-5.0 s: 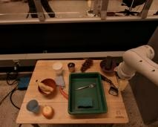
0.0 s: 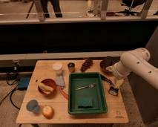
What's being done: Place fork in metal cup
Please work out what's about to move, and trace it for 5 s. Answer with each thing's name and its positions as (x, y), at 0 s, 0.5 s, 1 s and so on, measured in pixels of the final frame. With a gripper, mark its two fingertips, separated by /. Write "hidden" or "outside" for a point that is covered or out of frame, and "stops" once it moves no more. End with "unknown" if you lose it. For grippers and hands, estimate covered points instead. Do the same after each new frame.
robot's right gripper: (114, 87)/(106, 70) (113, 87)/(104, 70) (113, 87)/(103, 71) (112, 87)/(102, 71) (112, 87)/(101, 72) (112, 87)/(100, 73) (111, 87)/(98, 74) (111, 86)/(97, 74) (112, 84)/(98, 72) (113, 83)/(99, 71) (114, 82)/(101, 70)

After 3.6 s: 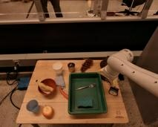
robot's right gripper: (111, 86)/(97, 74) (112, 84)/(99, 72) (113, 82)/(100, 70) (114, 82)/(101, 70) (112, 83)/(98, 72) (109, 85)/(95, 75) (108, 87)/(94, 77) (108, 89)/(93, 80) (107, 92)/(92, 83) (109, 91)/(94, 82) (120, 88)/(106, 77)

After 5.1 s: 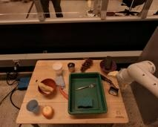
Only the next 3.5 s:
robot's right gripper: (121, 88)/(107, 76) (121, 85)/(108, 73) (121, 82)/(108, 70) (122, 78)/(109, 67) (121, 74)/(108, 63) (118, 67)/(105, 57) (117, 63)/(103, 57) (118, 63)/(104, 58)

